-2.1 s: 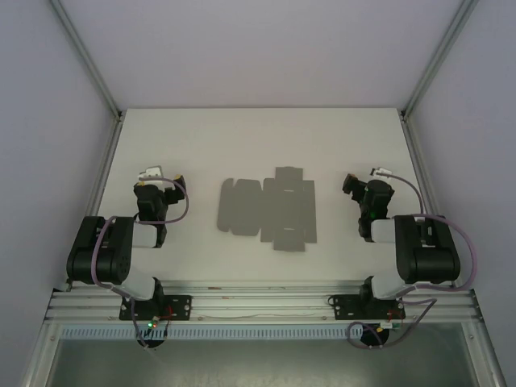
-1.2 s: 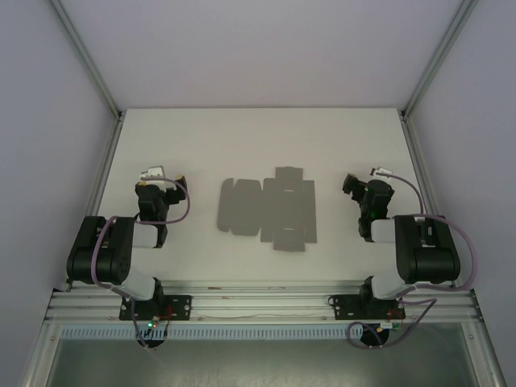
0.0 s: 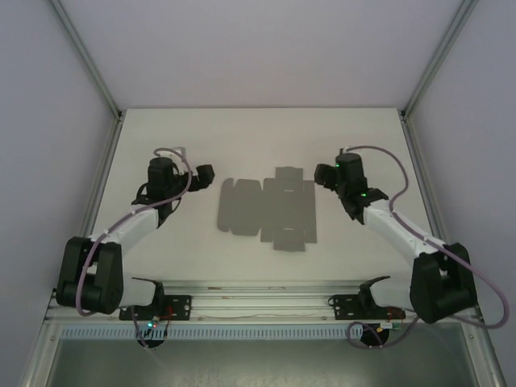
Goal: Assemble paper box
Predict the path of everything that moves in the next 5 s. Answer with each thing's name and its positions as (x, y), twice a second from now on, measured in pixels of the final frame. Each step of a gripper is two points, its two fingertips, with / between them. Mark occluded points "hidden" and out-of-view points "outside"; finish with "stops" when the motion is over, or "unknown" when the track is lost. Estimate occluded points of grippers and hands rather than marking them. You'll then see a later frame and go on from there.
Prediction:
grey cardboard box blank: (270, 209) (269, 207) (268, 205) (268, 197) (271, 181) (272, 174) (272, 173) (271, 172) (274, 188) (273, 197) (266, 209)
robot's left gripper: (189, 168)/(212, 167) (215, 196)/(234, 194) (231, 197)/(242, 193) (237, 196)/(240, 195) (239, 178)/(239, 178) (231, 165)/(231, 166) (228, 166)/(229, 166) (220, 165)/(227, 168) (194, 184)/(216, 181) (195, 189)/(218, 185) (209, 177)/(228, 172)
robot's right gripper: (317, 168)/(339, 168) (299, 203)/(305, 203) (298, 201)/(303, 201) (297, 198)/(302, 199) (308, 184)/(328, 181) (312, 182)/(321, 172) (312, 182)/(314, 179) (312, 180)/(312, 180) (306, 193)/(306, 193) (301, 182)/(301, 182) (279, 178)/(279, 178)

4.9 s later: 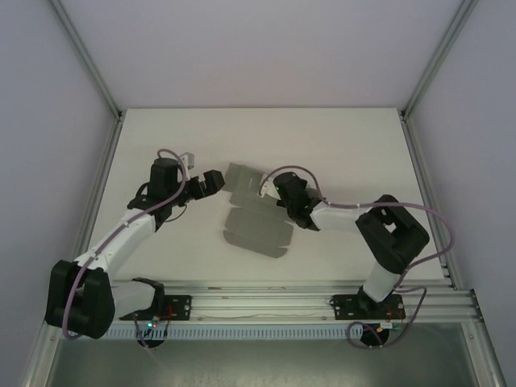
robot's left gripper: (204, 183)/(225, 178) (233, 163)/(249, 156) (240, 165)/(247, 161) (243, 171)/(248, 168) (247, 173)/(257, 168) (250, 172)/(262, 165) (208, 172)/(228, 166) (195, 195)/(217, 188) (208, 196)/(226, 192) (221, 190)/(235, 190) (209, 184)/(224, 186)

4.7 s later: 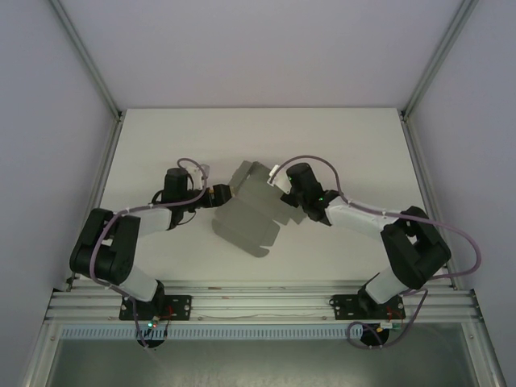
grey cardboard box blank: (257, 207) (257, 210) (258, 213) (258, 215) (258, 214) (260, 212) (263, 209) (268, 199) (273, 190) stops
robot's left gripper: (220, 190)/(234, 190) (217, 188)/(227, 190) (226, 187)/(232, 188) (230, 191)/(230, 191) (236, 196)/(236, 196) (246, 195)/(246, 195) (255, 199)/(263, 204) (237, 180)/(259, 191) (196, 173)/(221, 168) (189, 170)/(212, 161) (189, 169)/(212, 160)
robot's right gripper: (282, 180)/(282, 180) (282, 188)/(282, 188) (281, 188)/(281, 188) (281, 189)/(281, 188) (283, 192)/(283, 192) (283, 186)/(283, 186) (284, 182)/(284, 182) (289, 171)/(289, 171) (283, 154)/(283, 154) (278, 153)/(278, 153) (280, 159)/(280, 159)

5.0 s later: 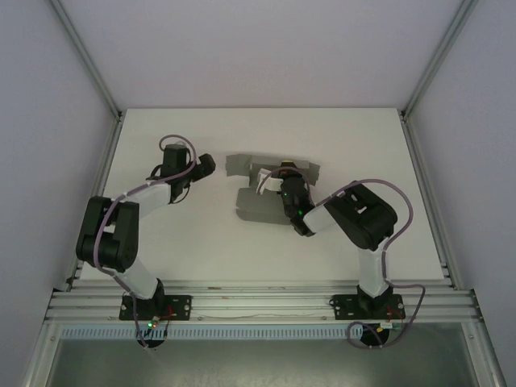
robot's left gripper: (189, 169)/(212, 160) (215, 159)/(232, 154) (238, 168)/(248, 169) (240, 172)/(251, 176) (213, 143)/(228, 141) (242, 169)/(251, 170) (238, 174)/(247, 177) (243, 172)/(251, 177) (245, 180)/(251, 183) (249, 179)/(255, 183) (251, 177)/(258, 182)

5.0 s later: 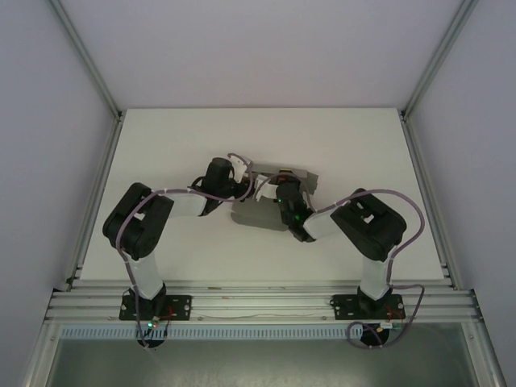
grey cardboard box blank: (273, 196) (275, 196) (278, 197) (278, 196) (276, 196) (275, 198) (273, 203) (272, 208) (270, 210) stops
robot's left gripper: (251, 177)/(258, 182) (257, 175)/(264, 180) (261, 174)/(268, 180) (261, 176)/(266, 179) (256, 176)/(262, 178) (260, 176)/(262, 177) (262, 180)/(263, 181) (262, 183)/(263, 184) (261, 184)/(264, 185) (254, 189)/(261, 193) (257, 184)/(260, 186)
robot's right gripper: (277, 169)/(277, 169) (283, 167)/(283, 167) (286, 168)/(286, 167) (286, 168)/(286, 168) (282, 170)/(282, 170) (283, 171)/(284, 170) (282, 181)/(297, 162) (274, 157)/(293, 146) (269, 175)/(282, 166) (263, 182)/(275, 172) (262, 182)/(273, 172)

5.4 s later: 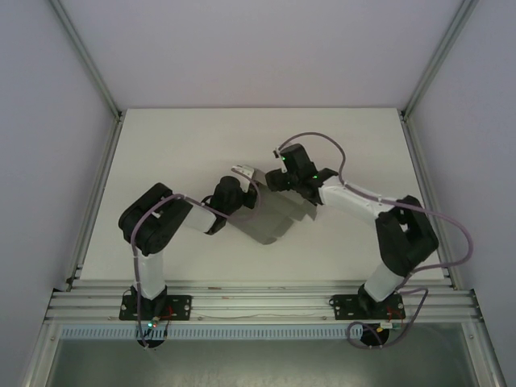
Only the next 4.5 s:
grey cardboard box blank: (269, 206) (261, 201) (261, 206) (260, 208) (260, 207) (260, 205) (260, 205) (260, 206) (260, 206) (259, 200)
robot's left gripper: (259, 181)/(260, 181) (257, 177)/(257, 177) (257, 191)/(257, 191) (256, 190)/(257, 190) (256, 190)/(258, 191) (255, 187)/(256, 188) (249, 188)/(256, 189) (245, 179)/(256, 180) (254, 187)/(256, 187) (247, 179)/(247, 179)
robot's right gripper: (267, 178)/(282, 167) (291, 203)/(308, 186) (289, 201)/(294, 195) (286, 198)/(286, 198) (284, 196)/(285, 196) (285, 194)/(285, 194) (285, 194)/(285, 193) (285, 196)/(286, 195) (285, 195)/(286, 195) (287, 191)/(312, 174)

